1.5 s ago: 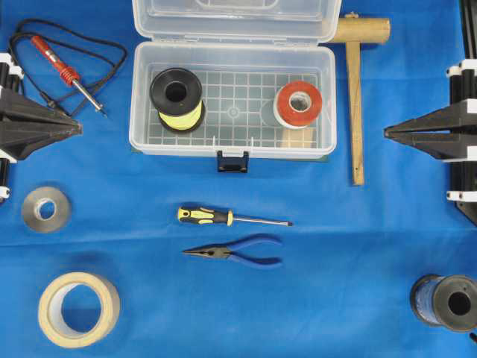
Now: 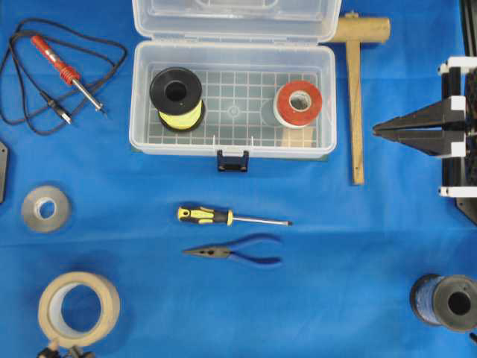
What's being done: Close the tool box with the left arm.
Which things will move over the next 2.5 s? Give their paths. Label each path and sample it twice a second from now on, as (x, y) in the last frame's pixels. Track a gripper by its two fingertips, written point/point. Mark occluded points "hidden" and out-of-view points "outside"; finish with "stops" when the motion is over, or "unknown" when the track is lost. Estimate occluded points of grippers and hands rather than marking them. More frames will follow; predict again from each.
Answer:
translucent tool box lid: (236, 13) (238, 15) (239, 16) (239, 32) (237, 71) (235, 86)
left gripper: outside outside outside (187, 29)/(193, 48) (167, 101)/(171, 140) (129, 120)/(128, 169)

